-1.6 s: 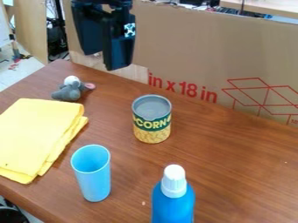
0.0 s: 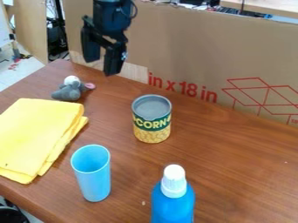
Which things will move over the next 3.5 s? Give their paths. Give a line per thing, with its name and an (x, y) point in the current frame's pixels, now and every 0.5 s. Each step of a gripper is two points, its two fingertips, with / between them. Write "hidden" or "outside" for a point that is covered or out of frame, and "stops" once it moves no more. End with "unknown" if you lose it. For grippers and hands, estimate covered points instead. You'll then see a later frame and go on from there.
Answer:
corn can: (152, 119) (152, 119) (152, 119) (171, 131) (203, 152) (232, 171) (237, 173) (238, 173)
black gripper: (92, 61)/(112, 74) (99, 70)/(119, 84) (106, 80)/(126, 95) (125, 99)/(146, 113) (152, 124)/(176, 138) (175, 146)/(205, 158) (164, 113)/(195, 124) (134, 91)/(164, 105)

